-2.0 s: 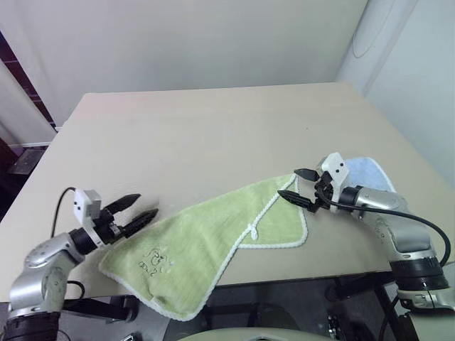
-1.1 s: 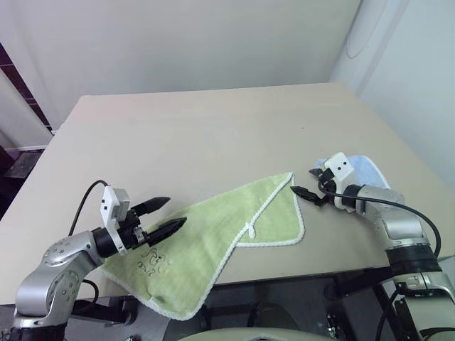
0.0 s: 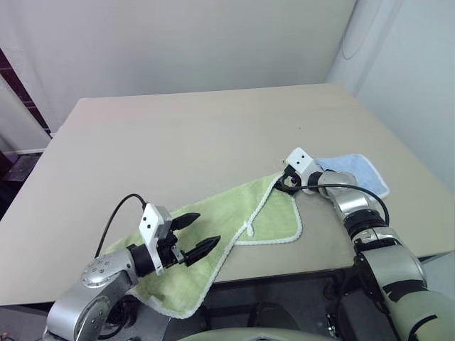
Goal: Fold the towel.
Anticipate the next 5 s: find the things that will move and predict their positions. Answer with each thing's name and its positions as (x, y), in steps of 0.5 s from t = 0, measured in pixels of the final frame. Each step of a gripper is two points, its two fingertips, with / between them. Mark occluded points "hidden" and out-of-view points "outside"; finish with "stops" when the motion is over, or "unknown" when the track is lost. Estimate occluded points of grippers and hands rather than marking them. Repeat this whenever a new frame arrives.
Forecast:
green towel with white trim: (200, 242) (200, 236) (237, 181) (238, 180) (239, 172) (240, 172) (244, 175) (246, 172) (231, 144) (226, 152) (221, 160)
left gripper: (200, 214)/(221, 237) (199, 212)/(220, 234) (204, 221)/(220, 248) (216, 213)/(227, 238) (237, 215)/(242, 244) (242, 226)/(244, 248) (247, 234)/(247, 244) (250, 227)/(251, 230) (165, 106)/(166, 108) (150, 117)/(151, 119) (136, 128)/(137, 131)
right gripper: (282, 173)/(278, 176) (286, 156)/(284, 161) (294, 75)/(291, 78) (298, 87)/(296, 90) (295, 66)/(293, 69) (293, 72)/(291, 75) (296, 81)/(294, 84) (302, 83)/(300, 86) (318, 91)/(316, 94) (318, 117)/(316, 120) (318, 143)/(316, 146)

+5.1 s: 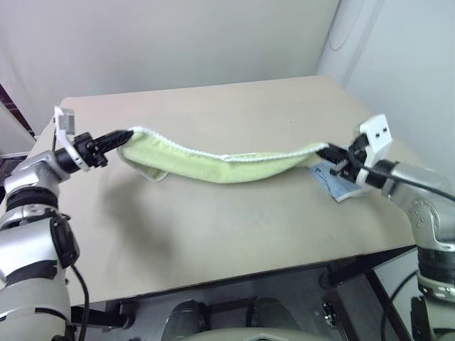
green towel with white trim: (220, 162) (219, 189) (219, 211) (219, 214) (216, 207) (225, 109) (227, 147) (223, 195) (220, 208) (219, 203) (218, 203)
left gripper: (133, 131)/(134, 133) (122, 173)/(123, 176) (114, 206)/(114, 209) (118, 201)/(119, 203) (122, 179)/(123, 181) (114, 72)/(115, 74) (125, 124)/(126, 126) (115, 187)/(116, 189) (114, 197)/(114, 199) (131, 179)/(132, 182) (132, 179)/(136, 181)
right gripper: (318, 148)/(316, 151) (323, 193)/(321, 196) (331, 224)/(329, 227) (329, 213)/(327, 216) (313, 193)/(311, 195) (346, 80)/(343, 83) (333, 152)/(331, 154) (337, 209)/(335, 211) (334, 223)/(332, 225) (315, 191)/(313, 193) (309, 184)/(301, 187)

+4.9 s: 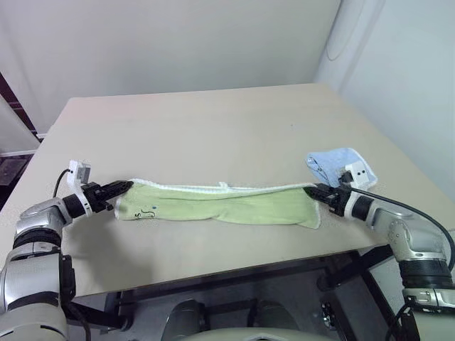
green towel with white trim: (218, 203) (219, 202) (219, 201) (219, 201) (219, 201) (219, 201) (226, 201) (228, 202) (214, 201) (211, 203) (210, 203)
left gripper: (132, 181)/(134, 183) (126, 173)/(137, 177) (118, 170)/(131, 174) (122, 168)/(135, 174) (136, 172)/(147, 181) (147, 175)/(156, 186) (146, 172)/(156, 183) (146, 172)/(156, 182) (147, 172)/(158, 182) (152, 170)/(161, 180) (203, 146)/(205, 154)
right gripper: (305, 186)/(303, 188) (319, 181)/(300, 187) (319, 186)/(304, 191) (312, 197)/(305, 193) (308, 212)/(303, 196) (306, 223)/(302, 200) (316, 214)/(314, 208) (301, 210)/(299, 207) (252, 205)/(251, 203) (240, 206)/(227, 210) (274, 171)/(261, 175)

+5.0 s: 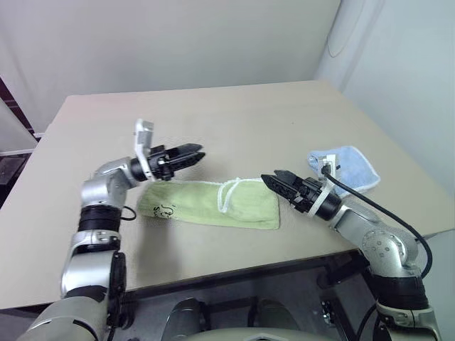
green towel with white trim: (210, 203) (210, 203) (210, 203) (210, 203) (210, 203) (210, 203) (213, 203) (214, 203) (221, 201) (239, 200) (245, 203)
left gripper: (203, 146)/(205, 154) (252, 214)/(254, 216) (251, 207)/(252, 210) (174, 184)/(180, 193) (136, 190)/(134, 193) (138, 211)/(128, 219) (159, 202)/(148, 215) (166, 199)/(160, 207) (182, 193)/(181, 196) (239, 198)/(238, 201) (260, 212)/(258, 212)
right gripper: (274, 171)/(261, 175) (251, 198)/(249, 201) (255, 194)/(252, 196) (255, 185)/(253, 188) (251, 187)/(250, 188) (252, 188)/(250, 190) (256, 187)/(254, 189) (261, 187)/(259, 188) (272, 187)/(269, 189) (293, 190)/(291, 190) (308, 190)/(306, 191)

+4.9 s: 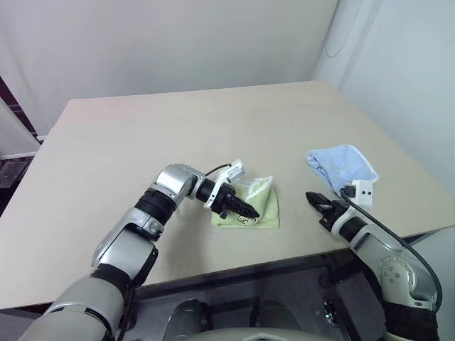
green towel with white trim: (245, 203) (246, 204) (247, 204) (250, 204) (251, 204) (251, 204) (254, 204) (263, 206) (283, 210) (279, 206) (231, 173)
left gripper: (259, 215)/(258, 217) (261, 201)/(259, 193) (232, 180)/(230, 177) (244, 202)/(243, 201) (232, 203)/(231, 202) (208, 190)/(206, 191) (219, 198)/(212, 200) (250, 205)/(238, 211) (276, 210)/(272, 212) (267, 206)/(265, 208) (220, 169)/(217, 171)
right gripper: (308, 192)/(306, 193) (311, 182)/(308, 183) (284, 164)/(282, 166) (260, 191)/(258, 193) (259, 193)/(257, 195) (264, 188)/(263, 189) (269, 183)/(267, 184) (273, 181)/(272, 183) (277, 181)/(275, 183) (289, 179)/(287, 180) (294, 177)/(292, 178)

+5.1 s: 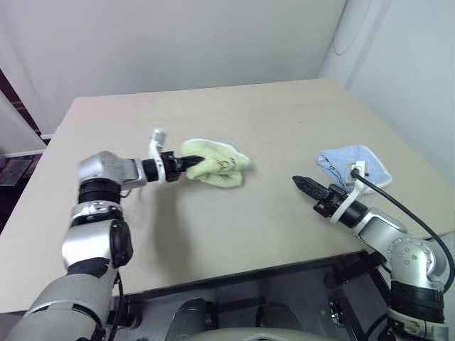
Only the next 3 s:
green towel with white trim: (215, 163) (105, 148) (93, 171) (95, 174) (92, 178) stops
left gripper: (205, 158)/(203, 160) (104, 146)/(102, 148) (90, 177)/(91, 180) (106, 181)/(104, 186) (110, 190)/(108, 195) (139, 186)/(135, 179) (186, 171)/(176, 148)
right gripper: (294, 176)/(292, 178) (273, 174)/(271, 176) (268, 181)/(267, 183) (269, 181)/(267, 183) (271, 181)/(269, 182) (284, 179)/(282, 182) (296, 178)/(293, 180)

